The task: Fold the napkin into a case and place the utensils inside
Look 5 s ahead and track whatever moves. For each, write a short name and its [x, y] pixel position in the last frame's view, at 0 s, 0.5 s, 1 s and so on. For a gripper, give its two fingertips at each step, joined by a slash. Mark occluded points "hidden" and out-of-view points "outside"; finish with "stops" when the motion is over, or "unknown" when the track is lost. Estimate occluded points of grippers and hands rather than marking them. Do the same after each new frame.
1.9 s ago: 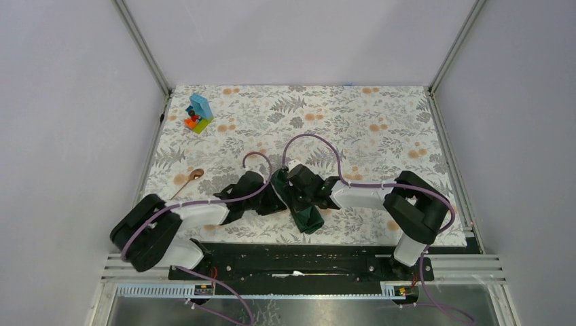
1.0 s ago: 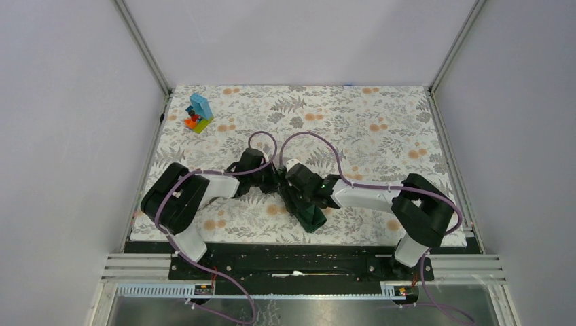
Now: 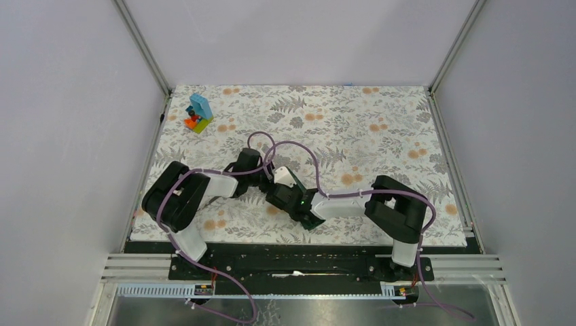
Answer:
dark green napkin: [296, 198] [281, 206] [277, 206] [291, 198] [292, 197] [291, 194] [289, 193] [281, 188] [267, 172] [253, 161] [238, 155]
robot's left gripper: [288, 187]/[288, 187] [260, 143]/[268, 140] [251, 156]/[259, 152] [264, 166]/[272, 163] [282, 172]/[284, 171] [281, 171]/[284, 170] [286, 166]/[290, 164] [277, 159]/[288, 156] [253, 158]/[267, 155] [238, 165]/[253, 161] [231, 169]/[247, 165]
robot's right gripper: [296, 198]/[296, 198] [278, 203]/[278, 203] [275, 203]/[275, 203] [295, 192]/[302, 196] [292, 210]/[298, 209] [299, 217]/[307, 216] [298, 218]/[306, 216] [286, 216]/[299, 213] [280, 203]/[291, 199] [235, 180]/[248, 180] [206, 171]/[219, 172]

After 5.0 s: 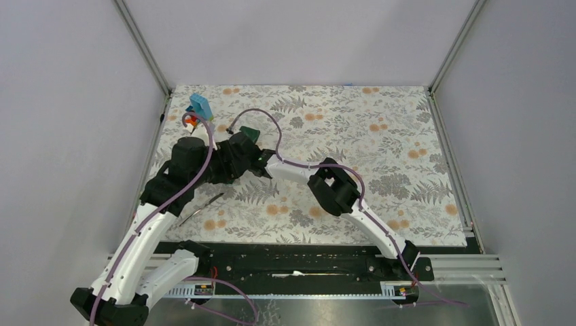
robot's left gripper: [231, 169]/[247, 165] [202, 171]/[226, 160] [187, 176]/[212, 170] [202, 193]/[226, 190] [207, 200]/[228, 197] [213, 199]/[226, 197] [191, 189]/[213, 174] [200, 219]/[198, 195] [202, 214]/[195, 201] [201, 216]/[196, 206] [202, 213]/[199, 208]
robot's right gripper: [206, 171]/[220, 172] [242, 167]/[257, 164] [281, 201]/[294, 195] [286, 208]/[297, 198] stops

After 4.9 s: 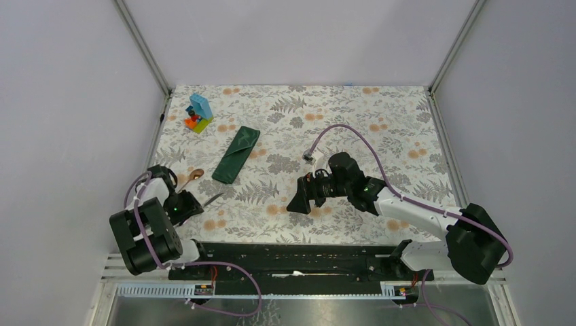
silver knife: [202, 209] [200, 208] [198, 214] [193, 211] [198, 199] [212, 179] [221, 169] [225, 169] stops
robot's left gripper: [202, 213]/[199, 208] [201, 212]/[199, 208] [197, 215]/[196, 214] [188, 224]/[188, 223] [192, 189]/[193, 188] [208, 175]/[210, 175] [222, 177]/[223, 177] [225, 178]/[226, 178] [225, 173]/[227, 173] stops
robot's right gripper: [287, 208]/[298, 198] [287, 208]/[298, 198] [287, 208]/[298, 198] [287, 208]/[298, 198] [287, 208]/[298, 198] [287, 208]/[298, 198] [287, 208]/[298, 198] [287, 210]/[298, 200] [274, 199]/[287, 197] [241, 177]/[250, 183] [234, 177]/[239, 181]

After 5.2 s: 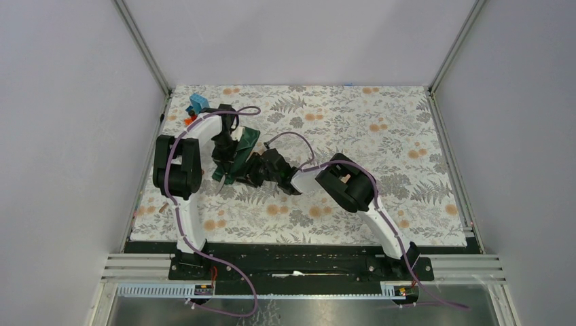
silver knife: [226, 167] [226, 166] [229, 160] [231, 155] stops
robot's left gripper: [226, 172]/[227, 173] [226, 172]/[227, 173] [228, 167]/[230, 167] [230, 159]/[231, 159] [230, 156]/[232, 156] [231, 154]/[232, 154] [229, 153]/[234, 155] [219, 145]/[229, 147] [178, 185]/[183, 163] [192, 200]/[182, 181] [190, 184]/[182, 175]
robot's right gripper: [232, 175]/[237, 179] [233, 178]/[234, 178] [234, 178]/[234, 178] [234, 178]/[234, 178] [234, 179]/[234, 179] [234, 179]/[234, 179] [234, 179]/[234, 179] [228, 175]/[234, 179] [235, 176]/[252, 180] [253, 172]/[272, 171] [255, 173]/[273, 171]

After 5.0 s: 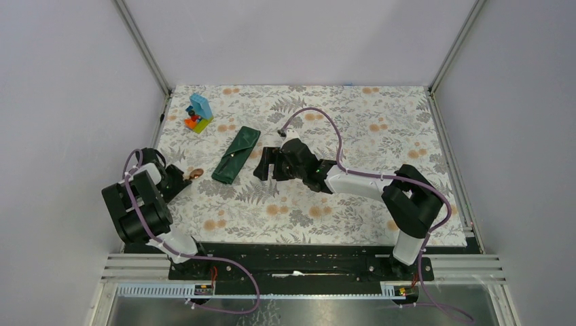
copper spoon: [181, 188] [178, 184] [197, 160] [240, 143] [267, 171] [267, 172] [268, 171] [269, 165] [268, 157] [251, 173] [237, 183]
robot's left gripper: [190, 183]/[183, 176] [189, 181]/[189, 181] [191, 155]/[191, 155] [264, 162]/[264, 162] [272, 184]/[272, 184] [273, 184]/[273, 184] [273, 183]/[273, 183] [274, 179]/[272, 184] [234, 150]/[248, 152] [207, 180]/[220, 162] [213, 176]/[213, 176]
robot's right gripper: [255, 172]/[273, 171] [257, 170]/[275, 169] [256, 176]/[273, 166] [273, 175]/[281, 166] [279, 184]/[275, 179] [270, 197]/[267, 195] [269, 202]/[266, 201] [268, 200]/[268, 200] [272, 181]/[272, 181] [240, 204]/[240, 204] [231, 208]/[231, 208]

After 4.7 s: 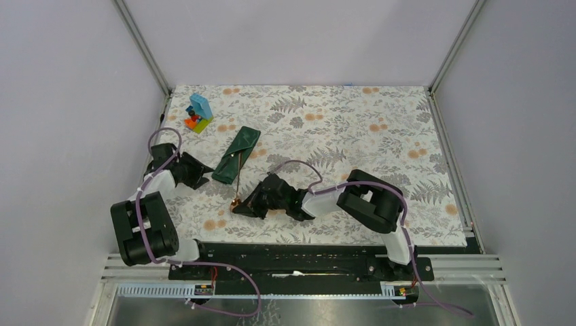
copper spoon: [239, 182] [236, 184] [234, 184] [232, 182] [232, 181] [232, 178] [234, 175] [236, 170] [237, 165] [238, 160] [238, 158]
robot's left gripper: [208, 179]/[213, 170] [214, 173]/[214, 173] [208, 167]/[208, 167] [216, 170]/[216, 170] [217, 173]/[217, 173] stops
robot's right gripper: [234, 210]/[234, 210] [230, 209]/[230, 209] [230, 209]/[230, 209] [225, 205]/[225, 205] [224, 203]/[224, 203] [224, 199]/[224, 199] [226, 197]/[226, 197] [226, 193]/[226, 193] [228, 185]/[228, 185] [230, 183]/[230, 183] [231, 181]/[231, 181]

